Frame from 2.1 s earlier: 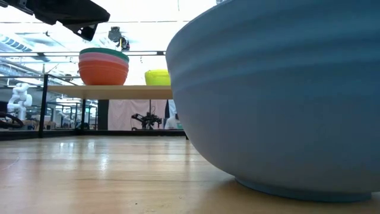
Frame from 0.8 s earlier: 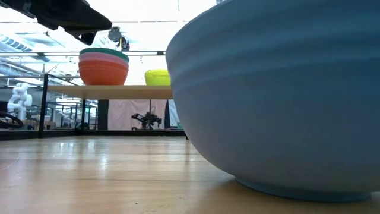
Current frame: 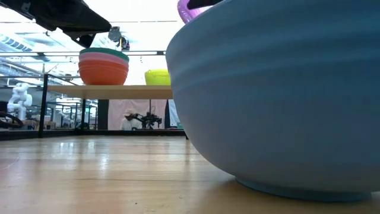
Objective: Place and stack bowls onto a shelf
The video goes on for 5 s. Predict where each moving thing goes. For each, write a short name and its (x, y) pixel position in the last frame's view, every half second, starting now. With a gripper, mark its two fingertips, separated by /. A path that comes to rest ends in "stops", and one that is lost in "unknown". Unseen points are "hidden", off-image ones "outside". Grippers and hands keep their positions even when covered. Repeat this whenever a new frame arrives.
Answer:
small purple bowl: (199, 12) (182, 34) (169, 53) (169, 58) (169, 58) (169, 61) (166, 64) (164, 72) (164, 75) stops
robot's left gripper: (110, 29)/(108, 26) (109, 31)/(107, 29) (109, 32)/(106, 30) (108, 34)/(106, 31) (108, 35)/(106, 32) (108, 35)/(106, 33) (107, 36)/(105, 34) (100, 36)/(97, 34) (100, 41)/(98, 38) (102, 33)/(99, 31) (116, 11)/(97, 3)
robot's right gripper: (190, 5)/(190, 5) (169, 23)/(169, 23) (163, 54)/(163, 54) (164, 59)/(165, 59) (165, 60)/(165, 60) (165, 60)/(166, 60) (162, 57)/(163, 57) (156, 45)/(159, 46) (164, 8)/(166, 14) outside/(179, 2) (222, 9)/(223, 19)

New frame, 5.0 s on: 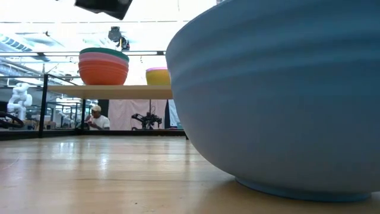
blue ribbed bowl: (289, 93) (284, 90) (255, 73) (209, 50) (177, 41) (144, 31) (122, 29) (115, 37) (107, 45) (104, 53) (104, 58)
robot's left gripper: (116, 11)/(97, 3) (200, 32)/(129, 54) (169, 114)/(158, 120) (152, 62)/(151, 62) (119, 8)/(117, 8) (120, 14)/(118, 13) (118, 25)/(118, 25) (111, 20)/(111, 20) (108, 42)/(108, 42) (104, 47)/(104, 46) (104, 44)/(103, 43)
robot's right gripper: (222, 9)/(223, 19) (254, 22)/(253, 35) (250, 28)/(250, 38) (247, 30)/(249, 38) (244, 30)/(246, 38) (238, 51)/(240, 57) stops

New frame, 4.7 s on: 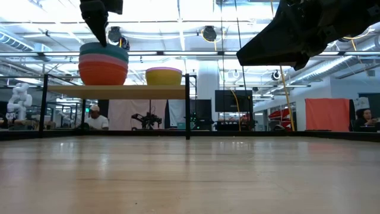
small translucent orange bowl: hidden hidden hidden hidden hidden hidden hidden hidden hidden (34, 110) (108, 57)
robot's left gripper: (105, 47)/(104, 46) (101, 34)/(102, 32) (84, 1)/outside (83, 4)/outside (66, 14)/(50, 4) (72, 37)/(59, 29) (76, 44)/(64, 37) (77, 43)/(65, 36) (77, 43)/(65, 35) (80, 44)/(69, 37) (95, 46)/(90, 42)
robot's right gripper: (237, 52)/(239, 58) (237, 52)/(239, 58) (233, 45)/(236, 52) (208, 19)/(212, 29) outside outside outside outside outside (4, 53)/(4, 53) outside

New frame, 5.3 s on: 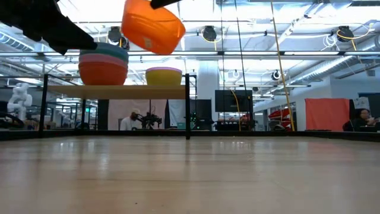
small translucent orange bowl: (152, 25) (162, 33) (167, 30) (167, 34) (165, 55) (166, 64) (166, 71) stops
robot's left gripper: (97, 47)/(93, 42) (94, 45)/(89, 39) (96, 57)/(91, 52) (106, 52)/(102, 46) (107, 49)/(102, 43) (107, 50)/(103, 44) (107, 50)/(103, 44) (107, 49)/(103, 44) (117, 46)/(113, 43) (122, 26)/(122, 26) (125, 53)/(125, 53)
robot's right gripper: (153, 2)/(153, 2) (161, 23)/(161, 23) (166, 12)/(166, 12) (167, 18)/(167, 18) (163, 44)/(163, 44) (164, 53)/(164, 53) (164, 58)/(164, 58) (156, 26)/(158, 28) outside (198, 1)/(198, 1) (246, 39)/(246, 39)

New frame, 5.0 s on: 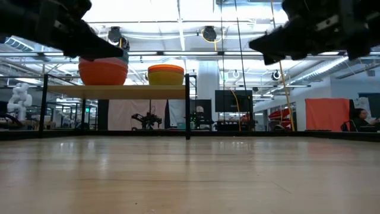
robot's left gripper: (125, 53)/(125, 53) (100, 50)/(100, 50) (107, 53)/(107, 53) (107, 54)/(107, 54) (107, 55)/(107, 55) (107, 55)/(107, 55) (103, 50)/(102, 49) (101, 56)/(101, 56) (97, 69)/(97, 69) (89, 50)/(89, 50) (91, 56)/(89, 56)
robot's right gripper: (246, 39)/(246, 39) (265, 50)/(265, 50) (282, 54)/(282, 54) (290, 51)/(290, 51) (310, 43)/(310, 43) (314, 46)/(314, 46) (306, 51)/(306, 51) stops

